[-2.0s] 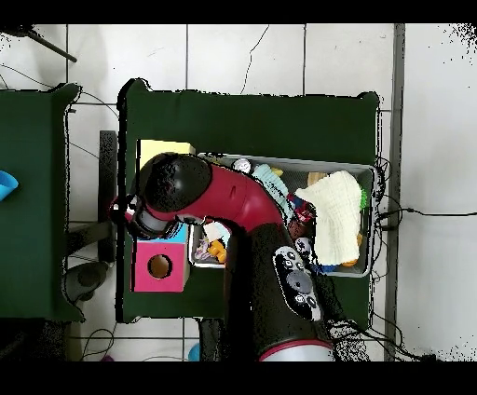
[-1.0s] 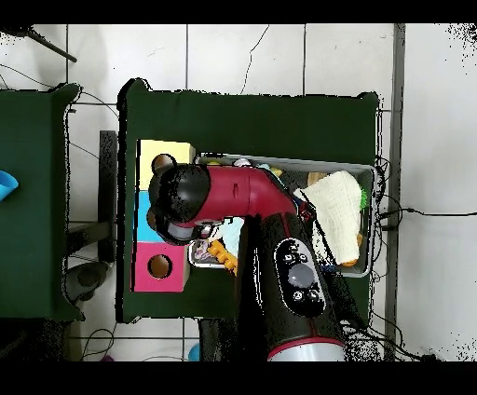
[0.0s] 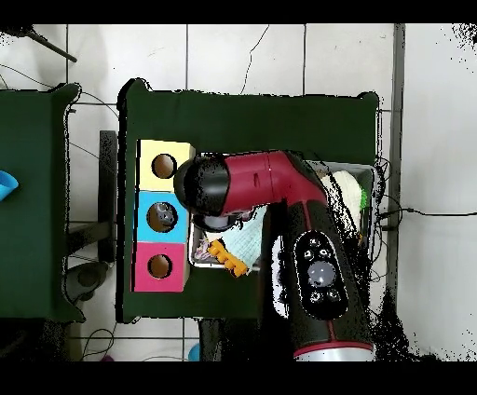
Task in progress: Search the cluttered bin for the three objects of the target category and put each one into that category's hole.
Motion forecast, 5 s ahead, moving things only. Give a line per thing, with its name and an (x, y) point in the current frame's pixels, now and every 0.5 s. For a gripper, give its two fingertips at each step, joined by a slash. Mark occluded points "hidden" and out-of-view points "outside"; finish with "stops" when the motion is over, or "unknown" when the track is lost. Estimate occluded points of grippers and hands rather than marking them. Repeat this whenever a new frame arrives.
gripper: (226, 210)/(242, 212) (244, 193)/(261, 194) (257, 180)/(273, 181) (261, 171)/(277, 171) (240, 168)/(256, 170) (227, 185)/(242, 188) (223, 205)/(238, 207) (227, 214)/(241, 216) (238, 221)/(252, 222) (241, 223)/(255, 224) (247, 216)/(255, 216)

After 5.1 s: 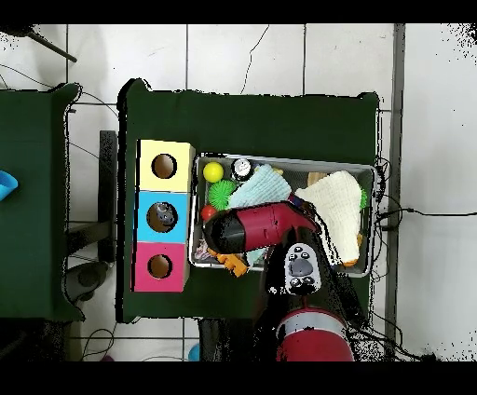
light blue cloth: (254, 216) (258, 214) (269, 206) (270, 209) (257, 207) (243, 207) (226, 207) (216, 209) (213, 212) (220, 211) (224, 209)
gripper: (250, 215)/(253, 215) (255, 213)/(255, 213) (270, 212)/(270, 212) (274, 218)/(274, 218) (259, 208)/(259, 208) (252, 204)/(252, 204) (230, 210)/(230, 210) (218, 210)/(218, 210) (217, 218)/(217, 218) (218, 218)/(233, 222) (222, 220)/(239, 224)

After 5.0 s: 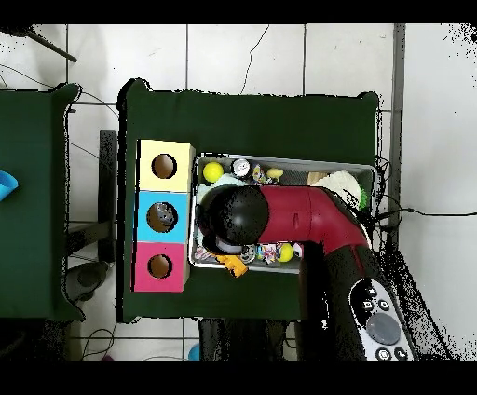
gripper: (222, 220)/(239, 224) (235, 224)/(252, 226) (250, 219)/(266, 220) (261, 216)/(277, 216) (272, 216)/(287, 216) (276, 209)/(291, 209) (269, 209)/(283, 208) (258, 205)/(272, 206) (258, 199)/(272, 199) stops

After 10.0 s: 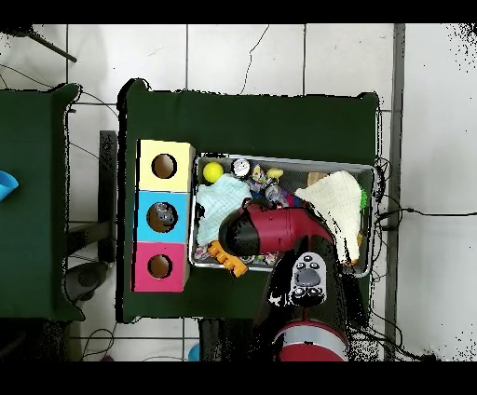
gripper: (262, 199)/(277, 200) (262, 200)/(276, 201) (264, 202)/(278, 203) (269, 203)/(283, 204) (271, 204)/(285, 205) (271, 204)/(285, 205) (271, 205)/(285, 206) (271, 206)/(285, 207) stops

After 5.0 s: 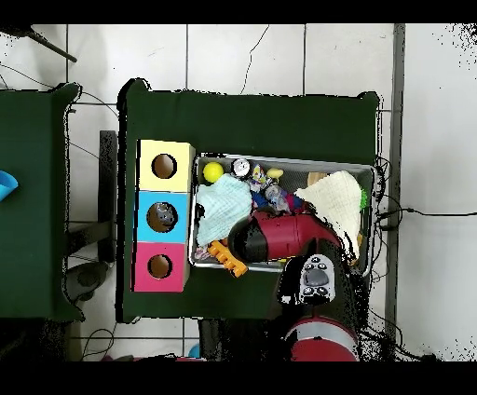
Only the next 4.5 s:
gripper: (269, 208)/(283, 209) (268, 211)/(282, 212) (268, 210)/(281, 211) (270, 211)/(278, 211) (271, 211)/(275, 211) (272, 210)/(275, 210) (274, 208)/(278, 208) (275, 206)/(278, 206) (278, 207)/(282, 207) (280, 208)/(283, 208)

